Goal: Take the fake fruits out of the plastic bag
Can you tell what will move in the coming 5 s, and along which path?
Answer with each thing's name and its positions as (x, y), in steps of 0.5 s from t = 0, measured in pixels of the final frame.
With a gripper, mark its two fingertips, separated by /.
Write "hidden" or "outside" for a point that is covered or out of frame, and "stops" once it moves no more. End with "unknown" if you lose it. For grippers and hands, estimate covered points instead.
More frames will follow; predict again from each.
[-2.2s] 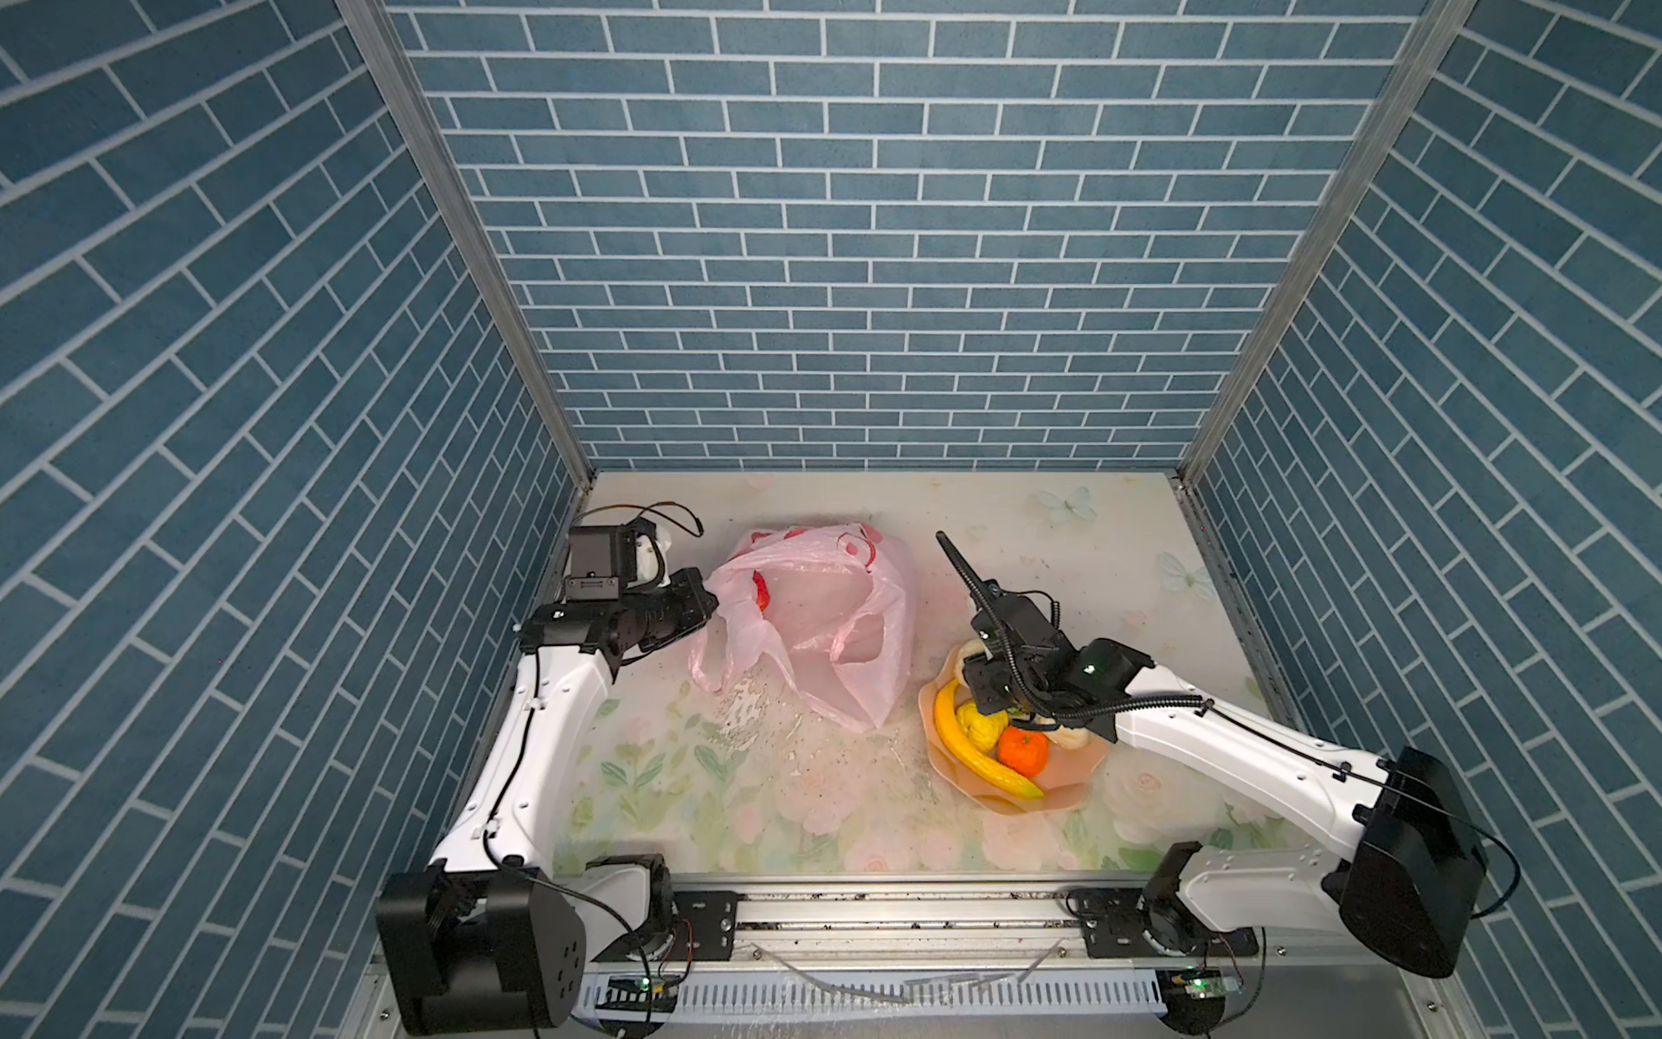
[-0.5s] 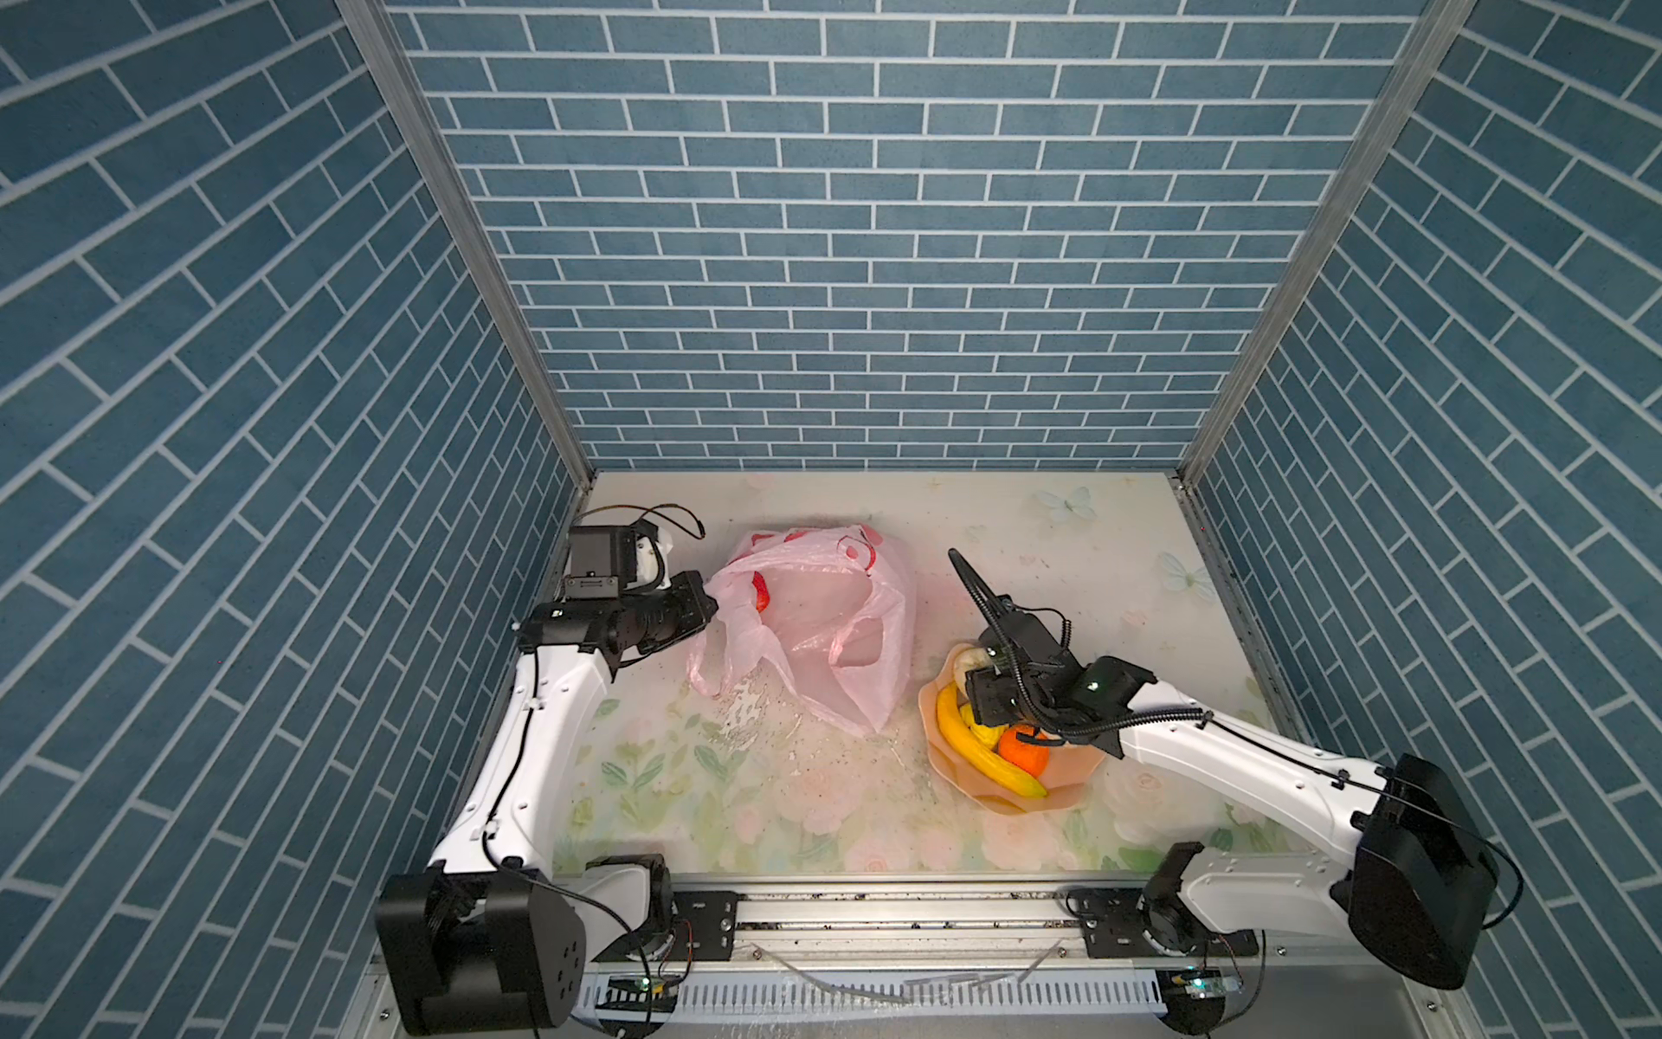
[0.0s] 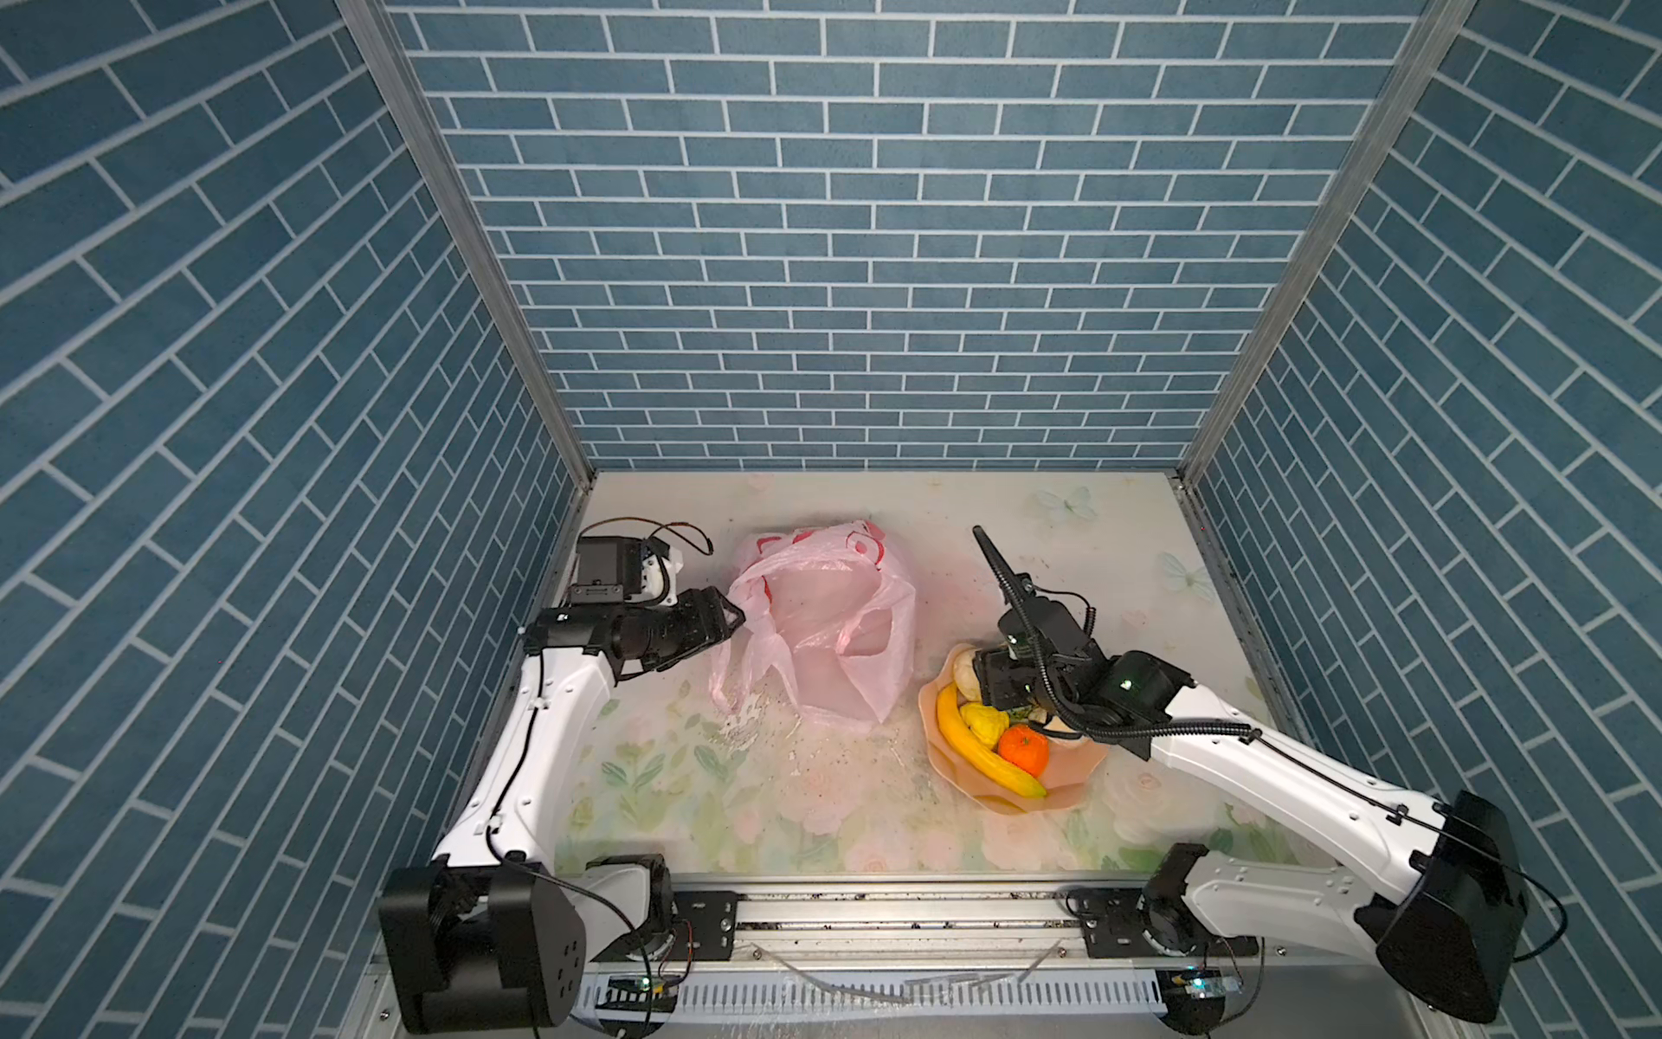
pink plastic bag: (821, 618) (826, 616) (824, 606) (815, 603) (809, 619) (805, 624) (802, 629) (800, 643) (795, 644) (789, 640) (782, 637)
red apple: hidden hidden hidden hidden (782, 590) (782, 601) (770, 605) (763, 617) hidden hidden hidden
left gripper: (743, 621)/(740, 610) (779, 605)/(774, 595) (776, 590)/(772, 578) (761, 582)/(759, 569) (761, 618)/(761, 605) (764, 634)/(761, 621) (765, 634)/(762, 621) (760, 673)/(757, 660) (751, 699)/(749, 686) (742, 722)/(740, 709) (733, 744)/(730, 731)
right gripper: (987, 699)/(976, 657) (984, 691)/(974, 649) (969, 674)/(955, 632) (916, 638)/(895, 597) (858, 631)/(835, 592) (821, 678)/(801, 638) (818, 694)/(800, 661) (789, 673)/(773, 644) (771, 659)/(759, 629) (758, 648)/(748, 615) (744, 637)/(738, 601)

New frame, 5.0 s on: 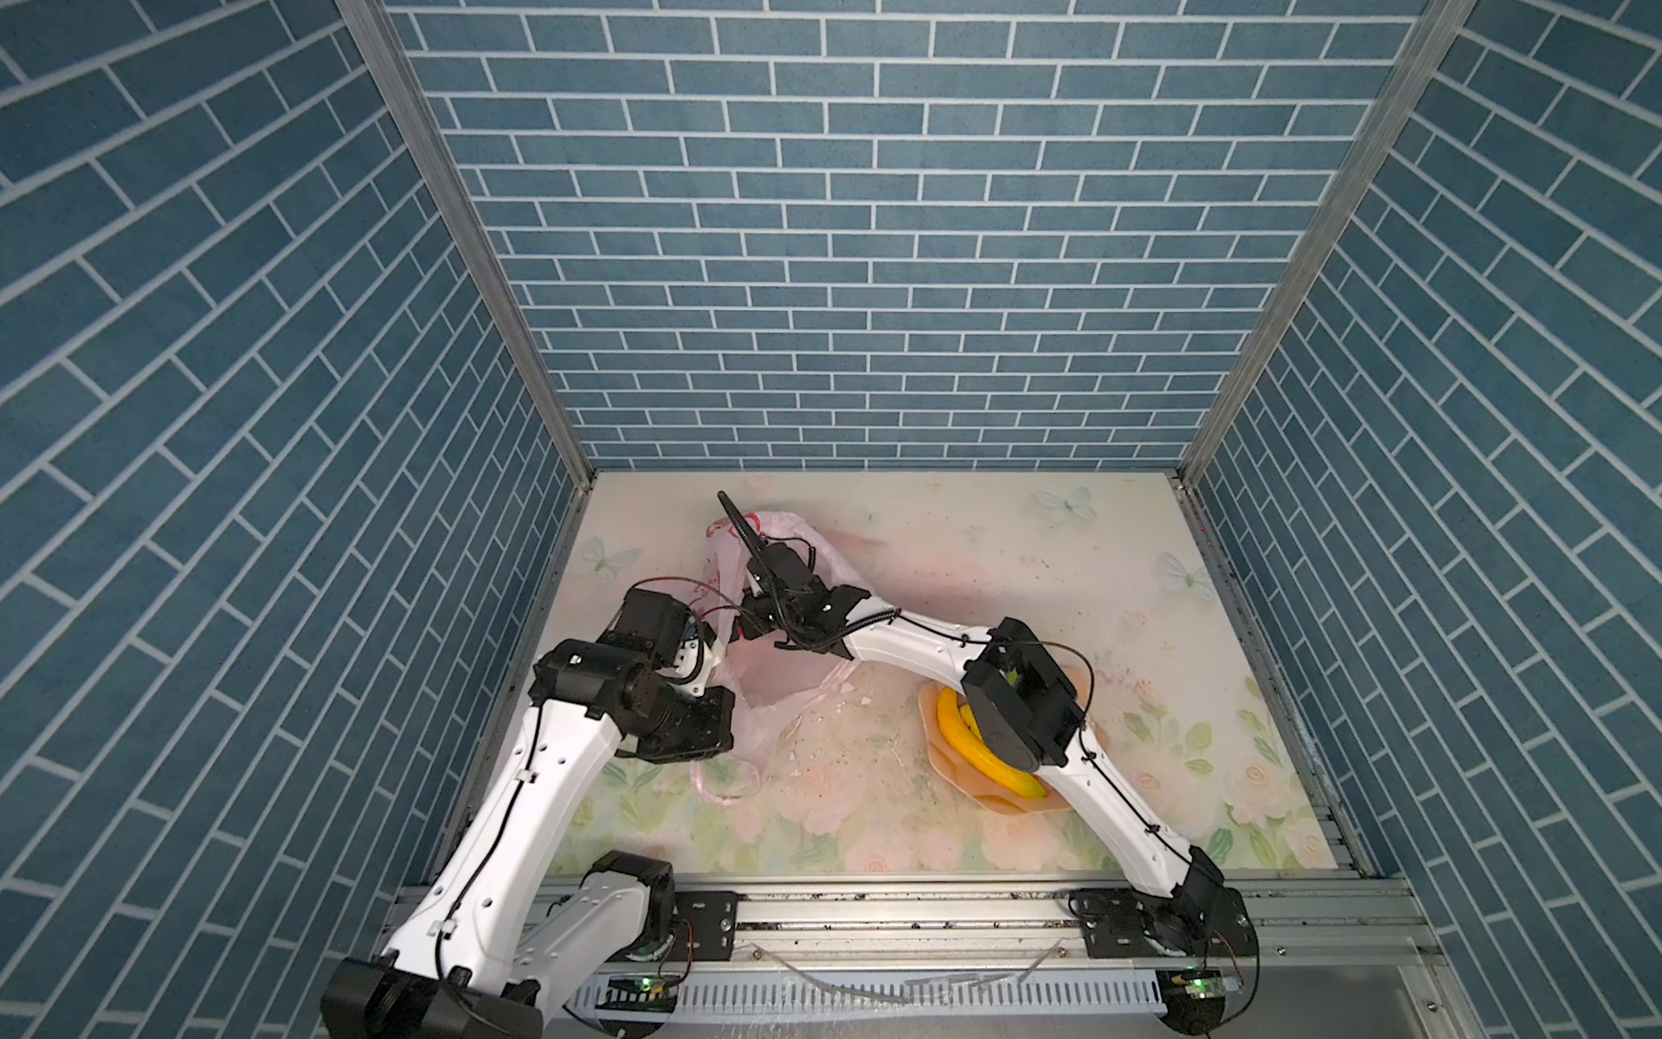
pink plastic bag: (782, 636) (782, 636) (782, 631) (785, 626) (794, 613) (801, 603) (809, 594) (792, 587) (805, 579) stops
red apple: hidden hidden hidden hidden (768, 594) (780, 589) (792, 583) (823, 571) (935, 622) (1015, 642) (1033, 652)
left gripper: (732, 745)/(730, 732) (735, 748)/(732, 735) (737, 751)/(735, 738) (740, 729)/(737, 716) (742, 683)/(740, 670) (741, 648)/(739, 635) (740, 612)/(738, 599) stops
right gripper: (743, 636)/(737, 600) (740, 639)/(737, 603) (743, 631)/(743, 595) (744, 626)/(745, 590) (759, 624)/(754, 589) (773, 622)/(764, 587) (787, 619)/(774, 585) (823, 613)/(805, 577) (935, 666)/(917, 627) (1013, 683)/(997, 647) (1027, 684)/(1016, 644)

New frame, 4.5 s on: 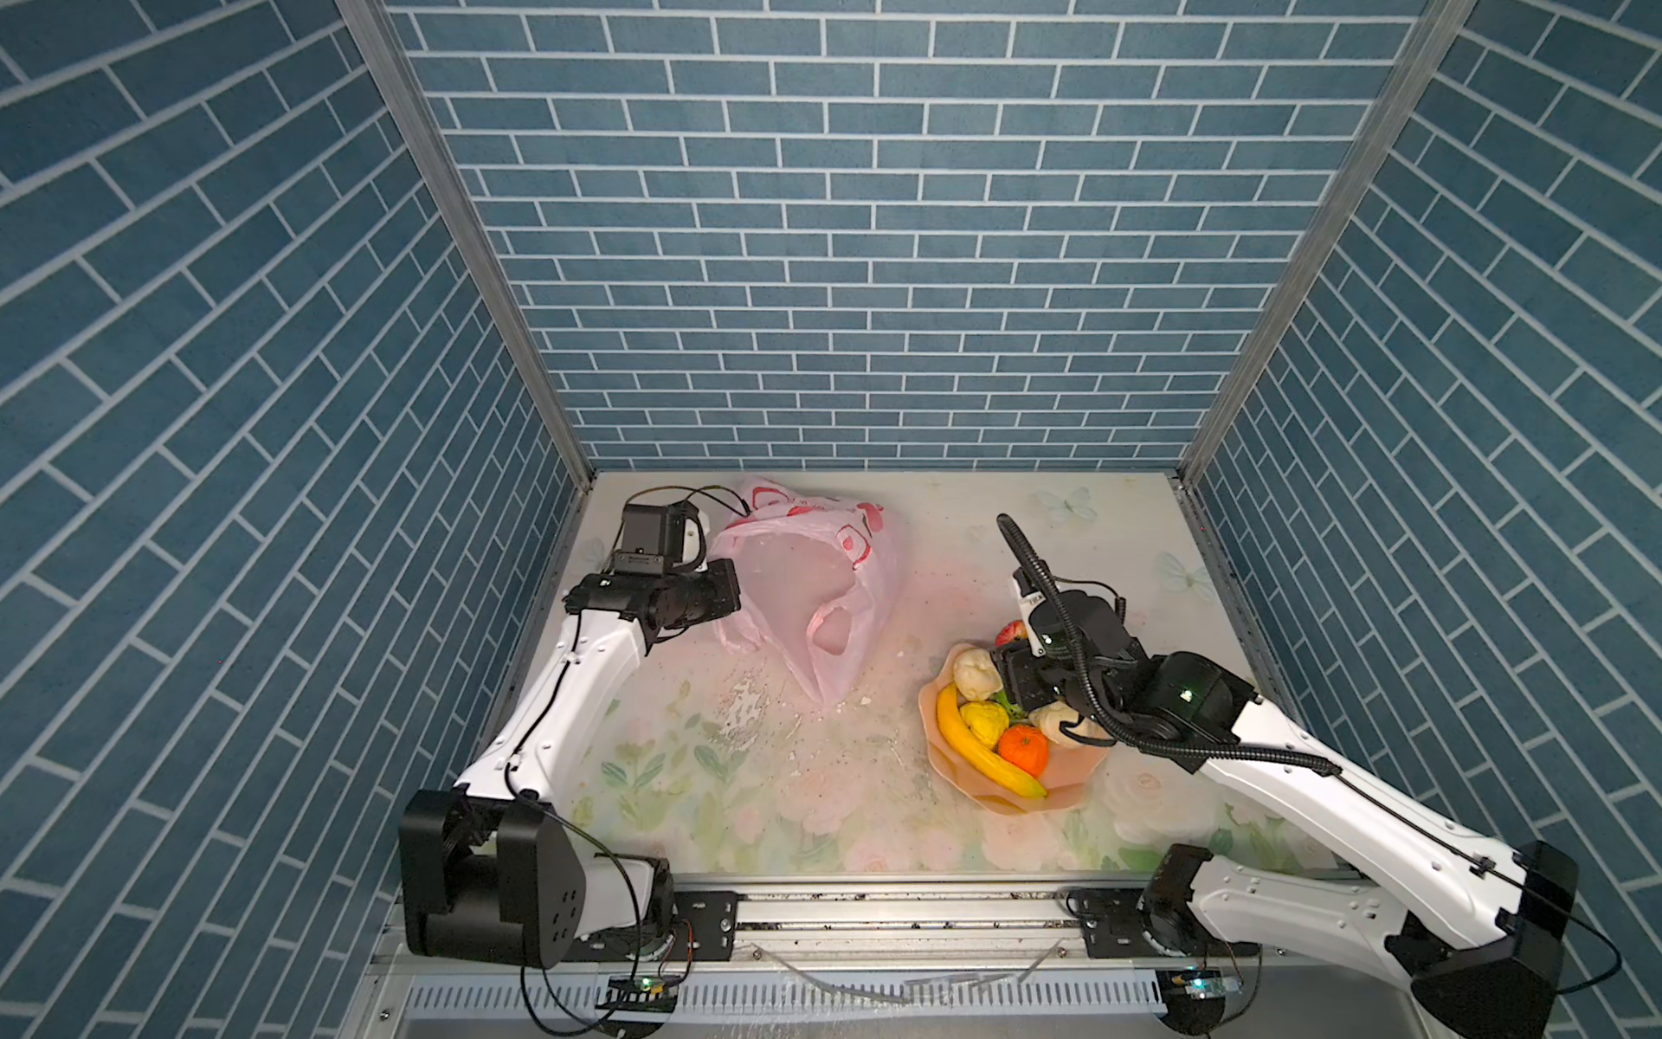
pink plastic bag: (808, 579) (810, 580) (812, 582) (813, 582) (813, 582) (814, 582) (815, 582) (821, 574) (847, 546) stops
red apple: (1015, 642) (1033, 652) (1051, 663) stops
left gripper: (740, 603)/(737, 590) (740, 603)/(737, 590) (740, 603)/(737, 590) (740, 603)/(737, 590) (740, 603)/(737, 590) (741, 603)/(738, 590) (742, 603)/(740, 590) (752, 590)/(749, 576) (775, 551)/(770, 535) (781, 540)/(768, 500) (735, 569)/(719, 522)
right gripper: (1013, 683)/(997, 647) (1027, 684)/(1016, 644) (1041, 686)/(1035, 642) (1044, 686)/(1039, 644) (1044, 686)/(1039, 644) (1040, 685)/(1037, 641) (1035, 683)/(1034, 637) (1047, 680)/(1047, 633) (1060, 678)/(1060, 632) (1066, 681)/(1066, 634) (1080, 683)/(1083, 636)

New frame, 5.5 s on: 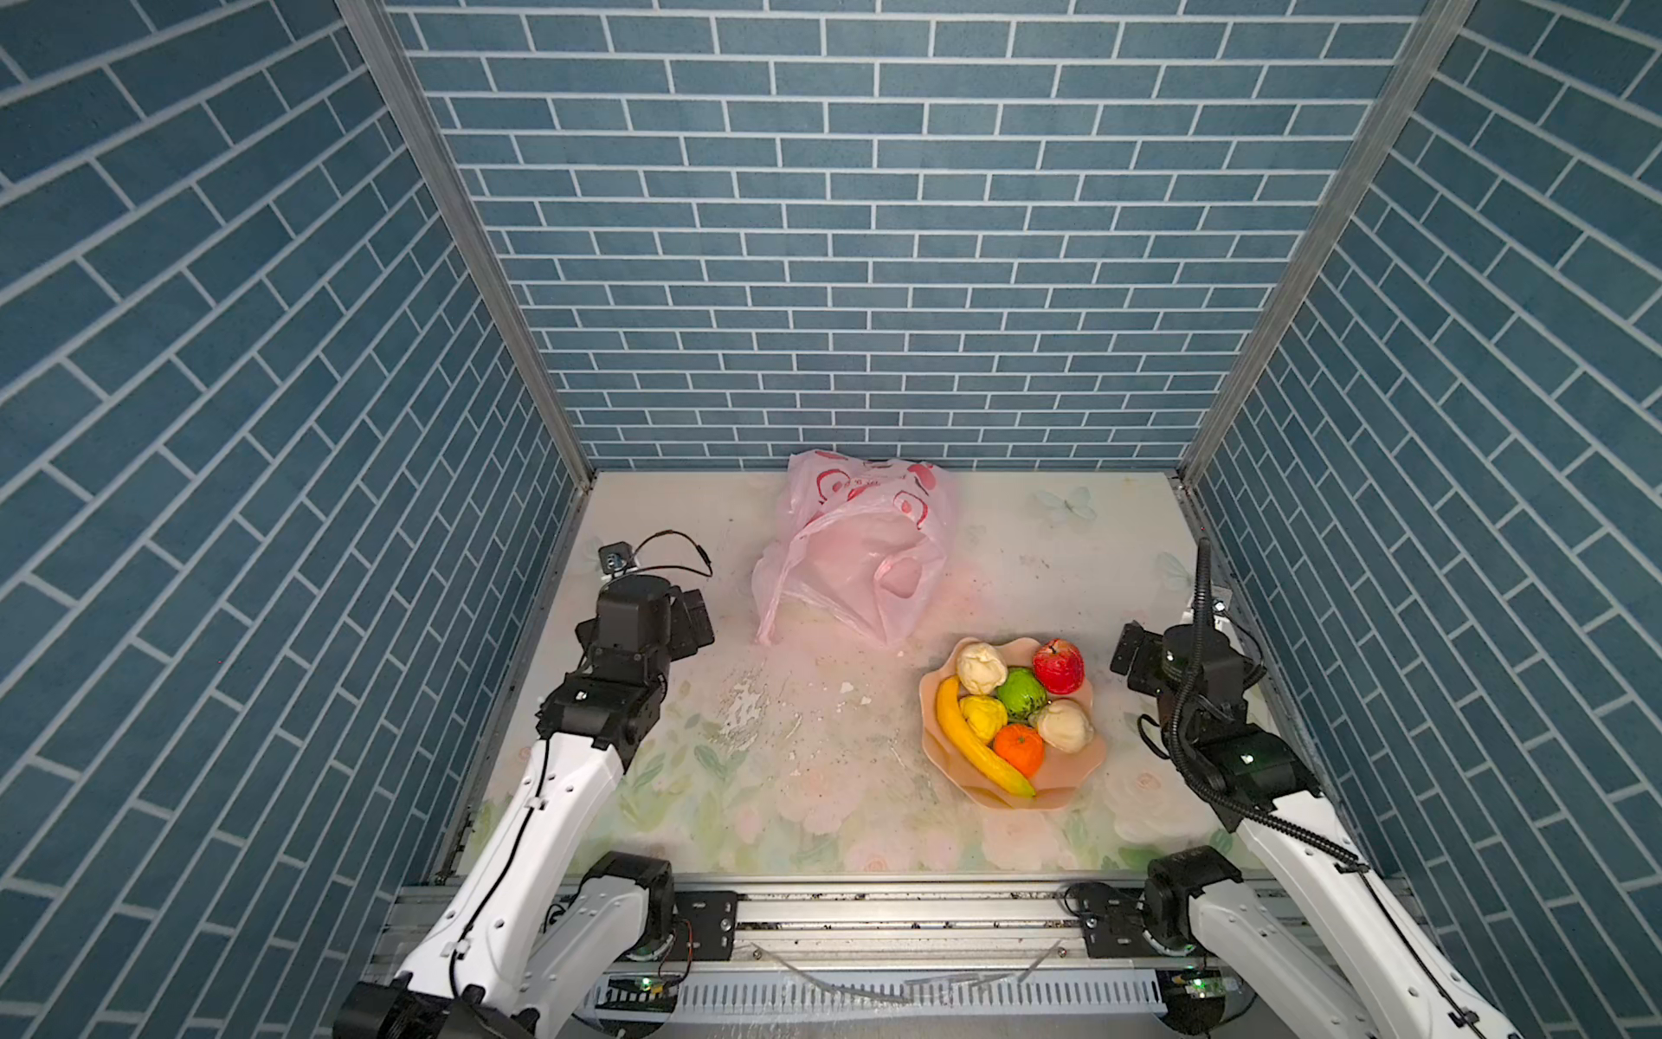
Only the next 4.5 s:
left gripper: (712, 631)/(691, 595) (704, 621)/(597, 629) (706, 610)/(610, 618) (701, 608)/(610, 616) (705, 608)/(615, 618) stops

